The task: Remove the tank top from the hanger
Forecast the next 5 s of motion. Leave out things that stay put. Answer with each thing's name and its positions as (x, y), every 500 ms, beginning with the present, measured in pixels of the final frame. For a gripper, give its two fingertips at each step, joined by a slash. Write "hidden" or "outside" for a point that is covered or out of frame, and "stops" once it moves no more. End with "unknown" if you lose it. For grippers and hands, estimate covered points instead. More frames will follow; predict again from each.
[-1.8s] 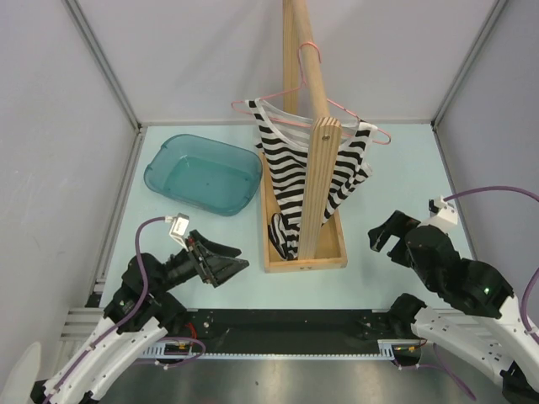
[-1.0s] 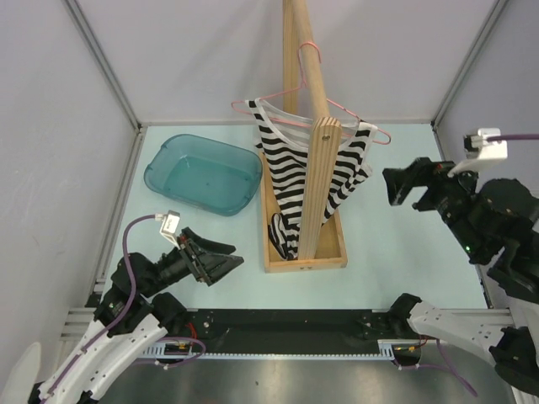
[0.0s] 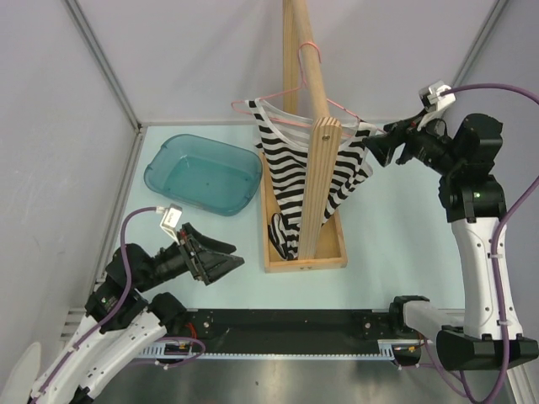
black and white striped tank top: (308, 173) (308, 171) (307, 169) (302, 168) (291, 171) (296, 193) (302, 207) (305, 214) (303, 211) (303, 211) (305, 215)
pink wire hanger: (310, 104) (309, 102) (307, 98) (299, 94) (278, 100) (294, 143) (305, 169) (308, 175) (308, 176) (310, 178) (312, 180)
robot's left gripper: (236, 247)/(244, 257) (235, 248)/(242, 259) (235, 248)/(242, 259) (234, 245)/(240, 256) (228, 237)/(237, 248) (217, 220)/(236, 221) (249, 181)/(268, 181) (254, 168)/(271, 168) (258, 163)/(260, 163) (246, 157)/(246, 157) (249, 177)/(249, 177)
robot's right gripper: (365, 139)/(385, 127) (359, 133)/(365, 128) (359, 129)/(359, 129) (354, 122)/(354, 122) (333, 122)/(334, 122) (339, 164)/(339, 164) (353, 199)/(353, 198) (353, 205)/(353, 204) (354, 205)/(354, 205) (357, 205)/(357, 205) (361, 205)/(361, 205)

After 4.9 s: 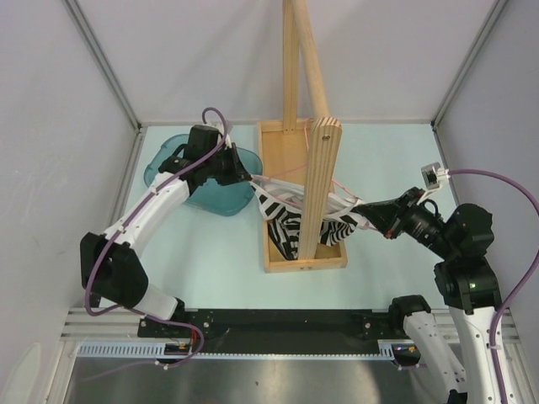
black and white striped tank top: (305, 215) (308, 216) (311, 219) (317, 224) (316, 226) (315, 226) (315, 225) (314, 216) (309, 203) (305, 201) (308, 206)
pink wire hanger: (312, 181) (315, 176) (318, 172) (317, 172) (292, 182) (284, 183) (283, 183) (274, 169) (260, 153) (255, 165) (255, 179)
robot's left gripper: (250, 178)/(250, 178) (246, 169)/(247, 169) (248, 185)/(249, 185) (238, 206)/(256, 208) (235, 179)/(256, 189) (245, 193)/(259, 213) (253, 170)/(269, 187) (263, 188)/(265, 190) (239, 167)/(239, 167) (238, 185)/(238, 185) (237, 197)/(237, 197)
robot's right gripper: (361, 205)/(361, 205) (365, 202)/(365, 202) (366, 197)/(366, 197) (363, 195)/(363, 195) (344, 201)/(344, 201) (342, 200)/(342, 199) (342, 196)/(343, 196) (346, 190)/(346, 190) (347, 182)/(363, 175) (325, 190)/(345, 182) (342, 171)/(342, 171)

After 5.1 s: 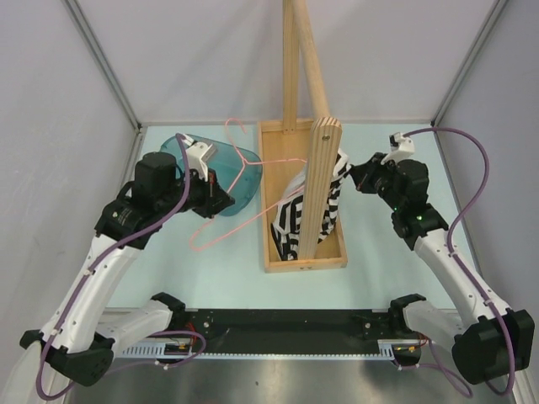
pink wire hanger: (255, 183) (251, 164) (268, 141) (301, 118) (311, 116) (311, 123) (305, 121) (308, 122) stops
robot's left gripper: (234, 200)/(234, 200) (218, 201)/(218, 201) (235, 140)/(235, 140) (267, 134)/(267, 134) (283, 128)/(283, 128) (271, 140)/(288, 159) (176, 153)/(210, 167) (183, 196)/(208, 185) (260, 219)/(276, 214) (285, 215)/(306, 214) (296, 229)/(317, 236)
robot's right gripper: (351, 168)/(351, 168) (347, 183)/(349, 184) (345, 192)/(368, 190) (352, 193)/(377, 192) (353, 195)/(379, 194) (355, 199)/(381, 197) (356, 201)/(381, 199) (356, 203)/(381, 201) (358, 207)/(383, 205) stops

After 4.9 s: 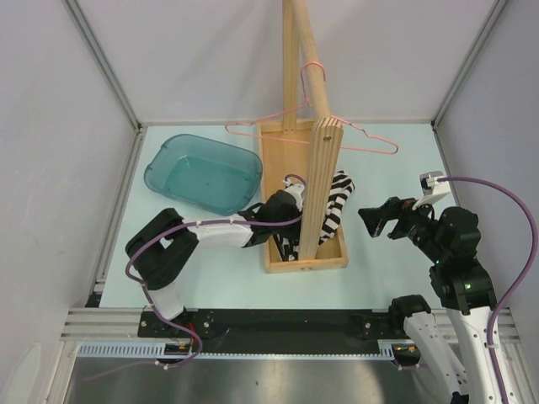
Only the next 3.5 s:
black and white striped tank top: (312, 215) (310, 217) (277, 222) (221, 198) (206, 176) stops
robot's left gripper: (297, 229)/(318, 235) (301, 227)/(301, 227) (268, 223)/(268, 223) (198, 191)/(198, 191) (206, 167)/(206, 167) (196, 168)/(203, 146) (212, 173)/(229, 154) (257, 251)/(280, 250)
robot's right gripper: (361, 209)/(387, 205) (362, 209)/(389, 204) (360, 209)/(387, 205) (357, 210)/(383, 207) (358, 208)/(384, 205) (359, 208)/(384, 205) (357, 206)/(382, 210) (360, 216)/(385, 227)

